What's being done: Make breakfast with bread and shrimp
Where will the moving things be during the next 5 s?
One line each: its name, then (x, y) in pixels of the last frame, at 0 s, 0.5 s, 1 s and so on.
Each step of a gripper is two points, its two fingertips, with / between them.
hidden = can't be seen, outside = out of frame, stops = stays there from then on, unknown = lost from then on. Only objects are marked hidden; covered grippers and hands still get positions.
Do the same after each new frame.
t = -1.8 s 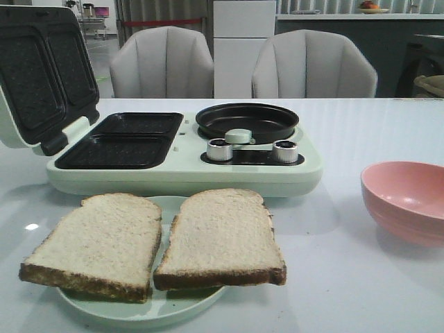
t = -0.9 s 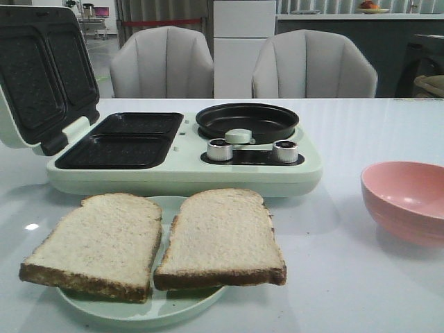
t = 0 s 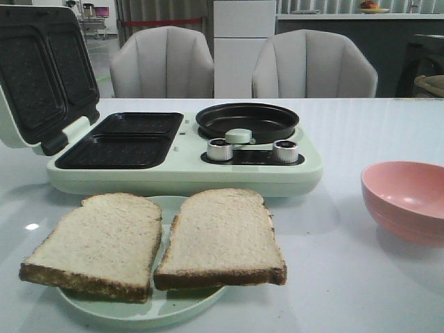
bread slice: (98, 247) (98, 247) (98, 247) (98, 247) (98, 247) (98, 247) (98, 247) (98, 247) (91, 211) (82, 161) (97, 58)
robot's left gripper: outside outside outside outside (35, 222)/(14, 296) (65, 255)/(40, 328) (76, 250)/(59, 300) (66, 263)/(49, 308) (56, 271)/(50, 289) (29, 161)/(26, 179) (31, 32)/(30, 52)

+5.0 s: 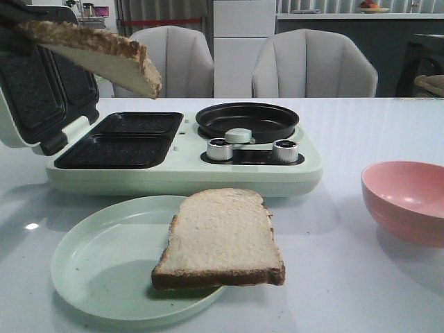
bread slice: (97, 56) (143, 40) (158, 99) (144, 113) (146, 118) (146, 121) stops
robot's left gripper: (31, 31)/(30, 51) (101, 25)/(102, 38) (135, 89)/(137, 98) (122, 106)/(124, 122) (112, 92)/(121, 120) (76, 57)/(96, 81) outside outside outside stops
robot's right gripper: outside outside outside outside outside outside outside outside outside (316, 217)/(369, 238) (243, 220)/(295, 239)

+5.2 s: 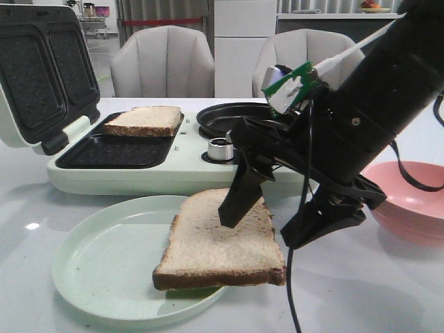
bread slice: (221, 240) (221, 240) (219, 243) (220, 192) (172, 108) (119, 74) (116, 123) (119, 137) stops
robot's right gripper: (231, 221)/(281, 240) (224, 229)/(273, 249) (233, 239)/(257, 249) (232, 205)/(253, 214) (195, 71)/(216, 88) (121, 51)/(141, 65) (116, 110)/(140, 123) (131, 72)/(164, 90) (214, 34)/(255, 41) (421, 118)/outside outside

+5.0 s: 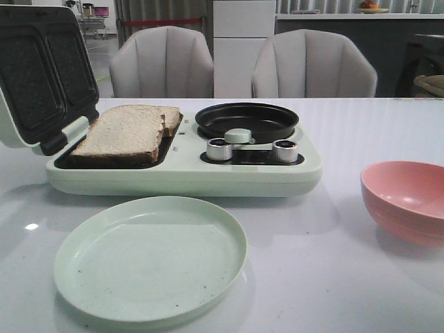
mint green sandwich maker lid: (42, 76) (42, 76) (42, 76) (42, 76) (53, 80) (82, 90) (110, 101) (117, 113) stops
robot's left gripper: outside outside outside outside outside (10, 55)/(17, 50) outside outside/(4, 34) outside outside outside

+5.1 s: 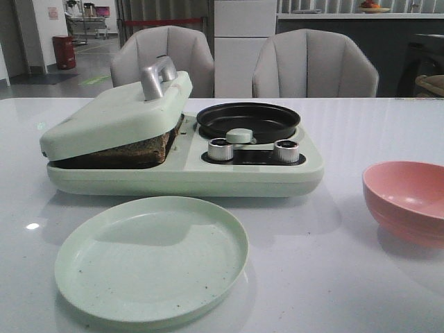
pink bowl: (413, 203) (413, 203) (413, 203) (415, 203) (408, 173) (354, 88) (282, 42) (269, 27) (268, 26) (267, 40) (281, 28)
orange shrimp: hidden hidden hidden hidden hidden (351, 114) (281, 76) (272, 60) (263, 75) (248, 115) (241, 130)
robot's right gripper: outside outside outside outside outside (384, 58)/(398, 53) (295, 12)/(306, 2) outside outside outside outside

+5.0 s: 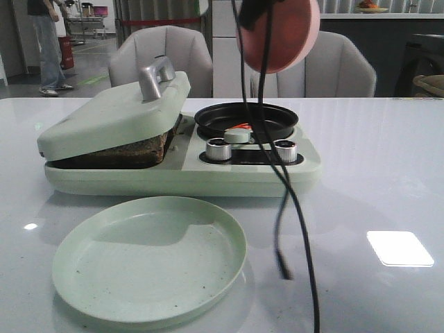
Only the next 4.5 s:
pink bowl: (278, 28) (346, 30) (431, 105) (426, 152) (420, 191) (412, 203) stops
robot's right gripper: outside outside outside outside outside outside (442, 94)/outside outside outside outside

